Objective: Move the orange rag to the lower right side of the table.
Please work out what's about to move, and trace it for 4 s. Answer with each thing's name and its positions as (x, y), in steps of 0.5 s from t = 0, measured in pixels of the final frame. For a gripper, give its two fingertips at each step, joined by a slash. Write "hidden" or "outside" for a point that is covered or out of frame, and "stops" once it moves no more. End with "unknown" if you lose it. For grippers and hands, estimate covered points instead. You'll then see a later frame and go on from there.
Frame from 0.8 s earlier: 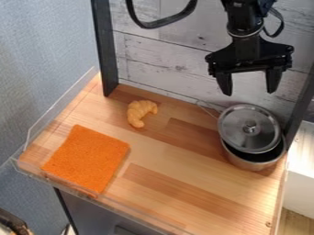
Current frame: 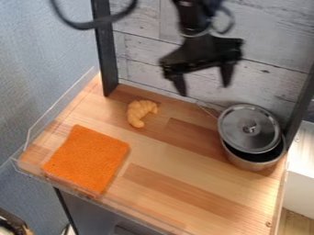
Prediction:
orange rag: (86, 158) (86, 158) (86, 158) (86, 158) (91, 159) (106, 163) (141, 174) (187, 193) (234, 212)
black robot gripper: (184, 96)/(226, 87) (132, 117)/(171, 105) (81, 138)/(117, 124) (62, 159)/(96, 144) (71, 174)/(105, 159) (91, 180)/(125, 167) (125, 190)/(160, 181) (169, 207)/(208, 205) (213, 224)/(257, 229)

